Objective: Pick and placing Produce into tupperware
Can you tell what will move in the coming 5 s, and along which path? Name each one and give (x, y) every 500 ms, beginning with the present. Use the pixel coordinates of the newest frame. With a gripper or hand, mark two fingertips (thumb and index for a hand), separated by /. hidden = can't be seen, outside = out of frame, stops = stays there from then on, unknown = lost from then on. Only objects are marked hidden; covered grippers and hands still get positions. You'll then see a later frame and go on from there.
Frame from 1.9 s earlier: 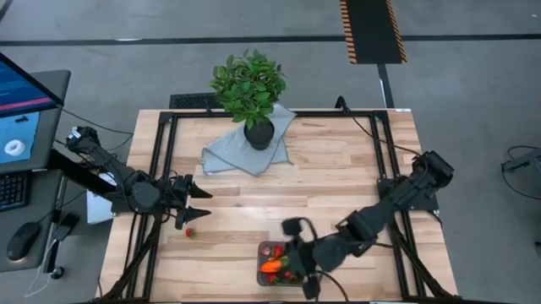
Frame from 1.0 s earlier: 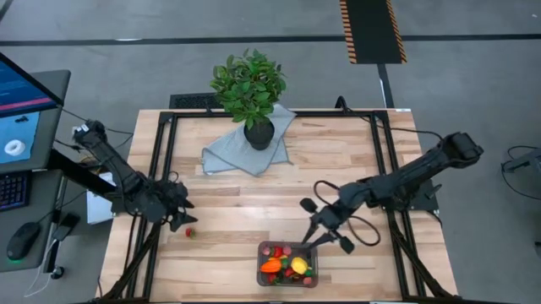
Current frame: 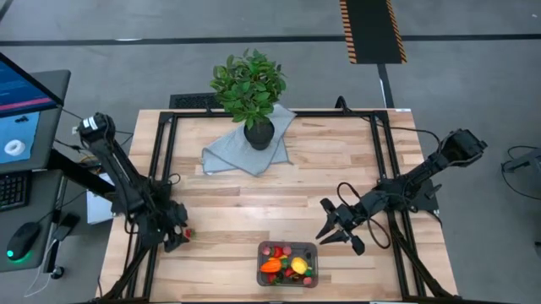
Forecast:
red strawberry: (190, 233) (190, 233) (190, 232) (192, 228) (203, 228) (218, 230) (232, 231) (256, 249) (265, 256) stops
robot's left gripper: (188, 226)/(189, 240) (191, 224)/(194, 239) (191, 223)/(193, 235) (194, 223)/(195, 230) (204, 225)/(205, 231) (221, 225)/(221, 232) (233, 222)/(231, 229) (263, 249)/(260, 258) (273, 248)/(271, 259) (278, 240)/(274, 260) (257, 218)/(251, 240)

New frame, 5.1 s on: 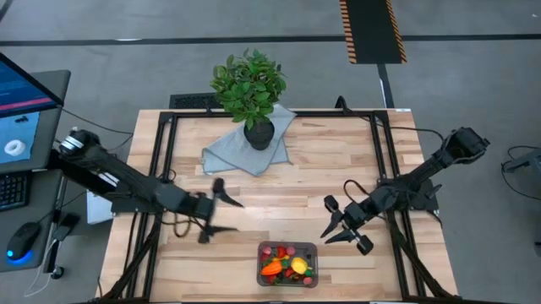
robot's left gripper: (247, 209)/(242, 231) (222, 193)/(218, 213) (209, 178)/(208, 197) (205, 174)/(205, 192) (202, 162)/(206, 179) (200, 158)/(206, 174) (201, 159)/(206, 176) (206, 171)/(208, 189) (208, 192)/(203, 210) (209, 170)/(210, 188) (211, 164)/(212, 181)
robot's right gripper: (325, 243)/(321, 238) (340, 223)/(336, 217) (344, 211)/(341, 205) (350, 205)/(347, 199) (348, 199)/(346, 194) (345, 195)/(344, 190) (341, 186)/(340, 180) (338, 170)/(338, 165) (340, 181)/(339, 176) (339, 180)/(339, 175) (338, 171)/(338, 166)

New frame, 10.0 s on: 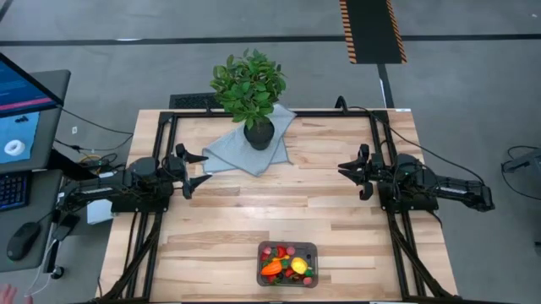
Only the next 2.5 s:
human hand: (30, 296)/(14, 288) (39, 262)/(16, 252) (32, 247)/(18, 236) (30, 247)/(12, 240) (30, 247)/(11, 236) (30, 247)/(13, 236)

